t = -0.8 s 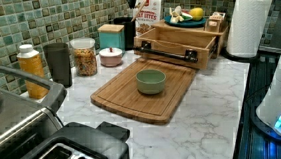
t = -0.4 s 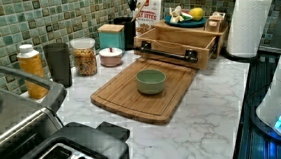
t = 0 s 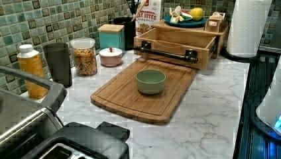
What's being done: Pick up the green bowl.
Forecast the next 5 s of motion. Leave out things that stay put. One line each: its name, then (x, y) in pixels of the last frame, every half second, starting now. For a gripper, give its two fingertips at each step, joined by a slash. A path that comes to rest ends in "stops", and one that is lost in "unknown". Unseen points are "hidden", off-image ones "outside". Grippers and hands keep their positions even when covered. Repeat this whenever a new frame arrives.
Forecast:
black robot gripper: (133, 16)/(135, 16) (141, 31)/(143, 30) (145, 42)/(154, 41) (145, 48)/(168, 46) (144, 56)/(169, 54) (144, 65)/(168, 62) (148, 74)/(169, 72) (154, 78)/(169, 77) (159, 82)/(169, 82) (163, 85)/(168, 86) (160, 83)/(165, 84)

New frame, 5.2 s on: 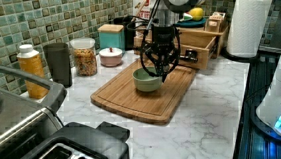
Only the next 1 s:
green bowl: (148, 79) (142, 57) (123, 14)
black robot gripper: (159, 82)/(163, 83) (155, 58)/(159, 60) (138, 16)/(142, 17)

